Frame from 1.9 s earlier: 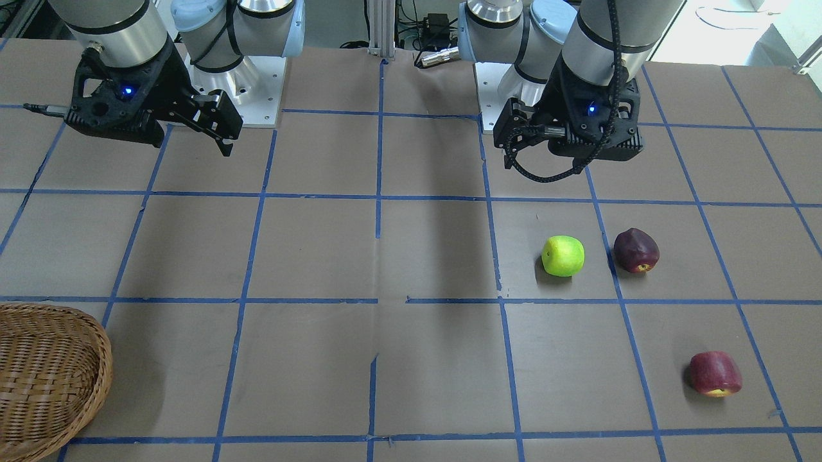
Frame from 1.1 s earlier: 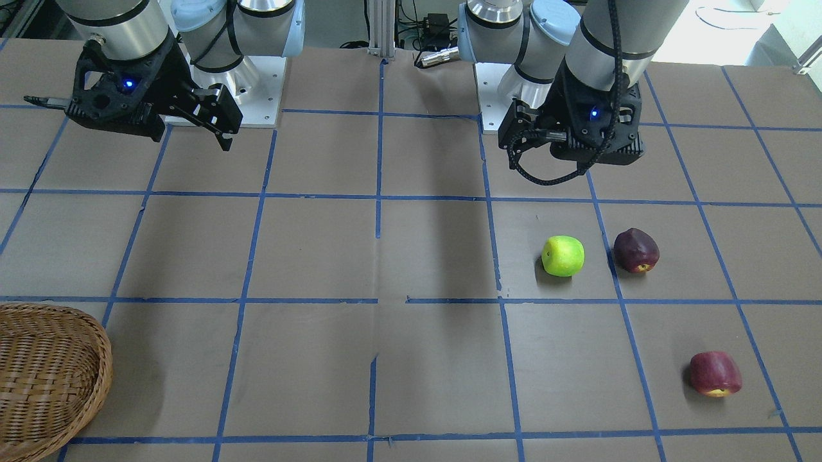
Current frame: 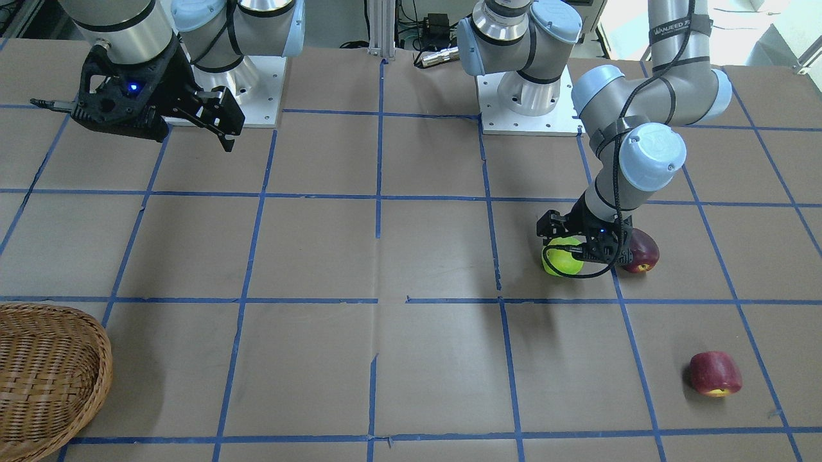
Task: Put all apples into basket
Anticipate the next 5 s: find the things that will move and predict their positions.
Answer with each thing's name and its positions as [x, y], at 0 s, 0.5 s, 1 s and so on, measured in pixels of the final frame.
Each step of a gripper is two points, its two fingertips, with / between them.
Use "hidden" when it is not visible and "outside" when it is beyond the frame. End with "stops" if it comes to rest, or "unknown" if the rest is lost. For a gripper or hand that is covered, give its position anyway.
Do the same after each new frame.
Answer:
green apple: [563, 255] [563, 255] [535, 259] [457, 269] [411, 278] [378, 287] [371, 289] stops
robot's left gripper: [589, 247]/[545, 242] [582, 255]/[541, 250] [567, 262]/[534, 260] [479, 264]/[446, 270] [393, 275]/[361, 285] [397, 274]/[353, 285] [495, 256]/[447, 267] [616, 237]/[567, 240] [673, 239]/[628, 239] [657, 252]/[615, 249] [647, 256]/[610, 253]
robot's right gripper: [229, 147]/[168, 139] [230, 147]/[168, 138] [230, 147]/[168, 138] [229, 146]/[167, 137] [230, 146]/[168, 137] [231, 152]/[170, 143] [249, 201]/[190, 194] [336, 259]/[281, 263] [378, 274]/[328, 282] [385, 281]/[338, 289] [389, 282]/[343, 291]

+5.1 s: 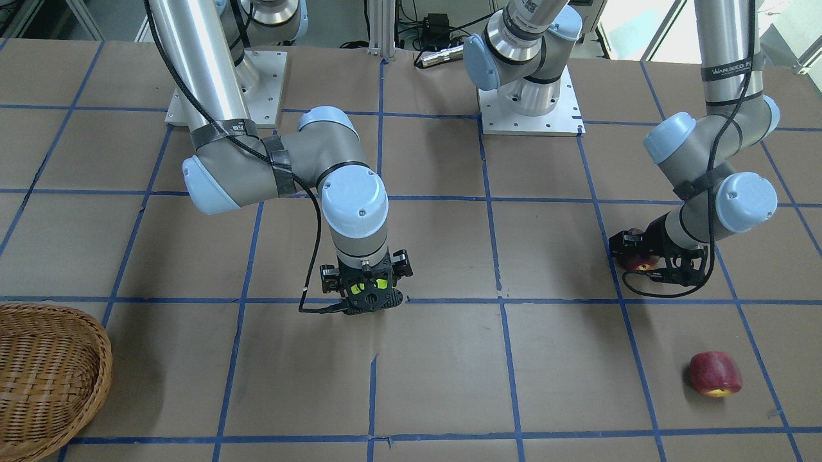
green apple: [371, 289] [371, 289] [371, 289] [356, 289] [328, 289] [301, 290] hidden hidden hidden hidden hidden
dark purple apple: [636, 250] [599, 257] [562, 264] [532, 267] [508, 268] [484, 268] [445, 273] [403, 280] [375, 284] stops
robot's left gripper: [648, 257]/[611, 253] [652, 266]/[614, 263] [584, 267]/[546, 271] [529, 267]/[492, 274] [521, 267]/[484, 275] [500, 266]/[464, 274] [420, 276]/[385, 285] [391, 283]/[355, 291] [425, 289]/[382, 299] [553, 292]/[507, 297] [700, 318]/[647, 314]
robot's right gripper: [390, 282]/[344, 290] [392, 282]/[346, 291] [394, 280]/[347, 289] [391, 278]/[345, 285] [383, 276]/[344, 283] [345, 276]/[305, 279] [146, 301]/[96, 299] outside outside outside outside

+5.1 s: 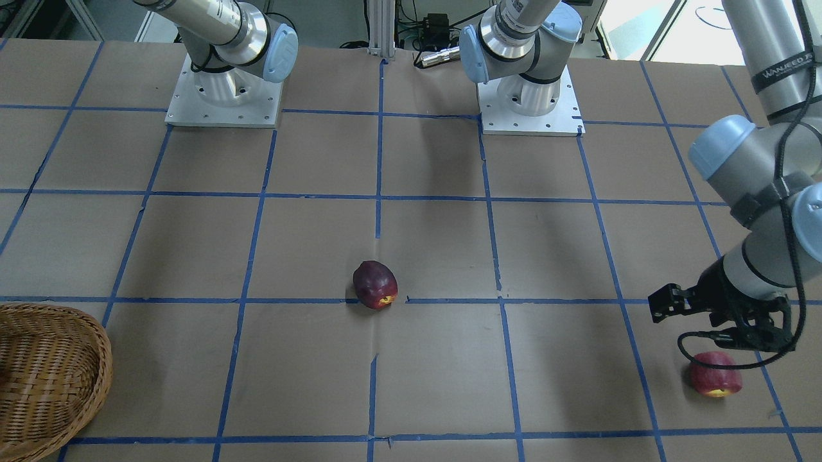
dark purple apple: [375, 284] [375, 284] [375, 284] [375, 284] [375, 285] [375, 289] [338, 296] [197, 316] [65, 335] [35, 349] [10, 363]
red apple: [714, 373] [714, 373] [714, 373] [714, 373] [693, 359] [647, 328] [591, 303] [509, 294] [431, 286] [400, 283] [374, 281]
robot's left gripper: [708, 322]/[654, 318] [749, 350]/[696, 345] [747, 370]/[695, 359] [738, 375]/[689, 364] [724, 377]/[684, 366] [669, 329]/[633, 322] [608, 298]/[573, 295] [530, 290]/[495, 294] [440, 277]/[407, 287] [395, 264]/[361, 274] [399, 269]/[356, 278]
robot's right gripper: outside [173, 306]/[107, 323] [334, 288]/[280, 305] [387, 276]/[342, 296] [400, 267]/[357, 286] [399, 276]/[357, 295] [387, 293]/[352, 307] [277, 320]/[231, 328] [99, 337]/[46, 337] [52, 345]/[1, 345] [41, 363]/outside

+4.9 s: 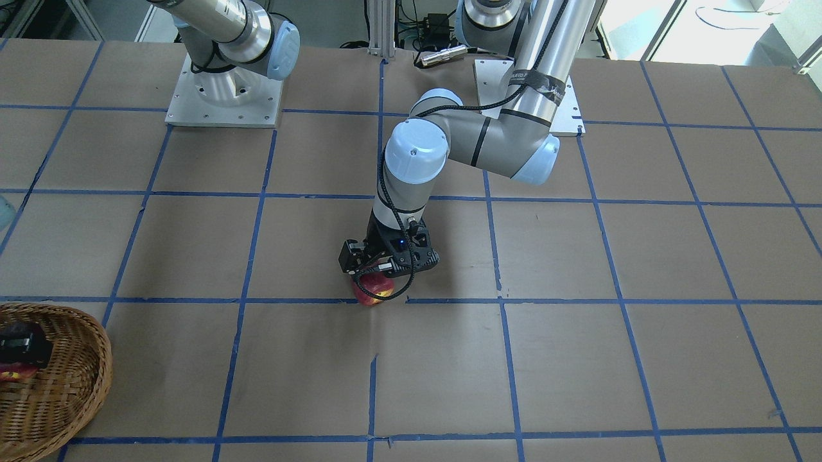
dark purple apple: [10, 361] [7, 378] [5, 390] [5, 393] [3, 403] [0, 420] stops
red apple: [374, 281] [374, 281] [374, 281] [374, 281] [374, 281] [374, 281] [374, 284] [330, 296] [231, 319] [133, 342] [72, 358]
robot's left gripper: [397, 268]/[355, 278] [419, 258]/[373, 265] [475, 197]/[421, 198] [539, 142]/[478, 134] [573, 138]/[510, 128] [597, 138]/[533, 134] stops
robot's right gripper: [42, 362]/outside [35, 366]/outside [35, 357]/outside [134, 320]/[69, 335] [301, 284]/[250, 309] [373, 265]/[332, 293] [388, 263]/[351, 289] [390, 278]/[355, 302] [366, 300]/[332, 320] [205, 343]/[153, 355] [82, 365]/[32, 370]

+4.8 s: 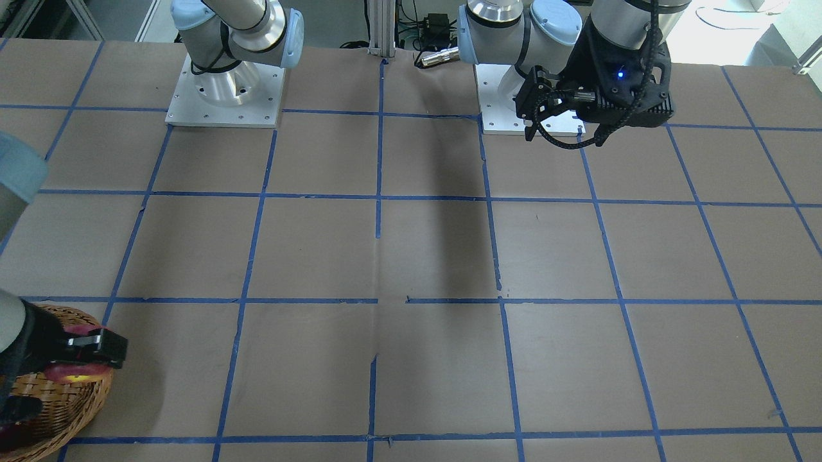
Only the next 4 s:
red apple: [77, 355] [65, 361] [54, 367] [45, 371] stops
robot's right gripper: [118, 360]/[66, 367] [69, 371]/[22, 374] [61, 363]/[6, 365] [36, 305]/outside [88, 232]/[17, 234] [211, 165]/[141, 165] [230, 138]/[162, 136] [232, 127]/[166, 124] [235, 127]/[170, 124]

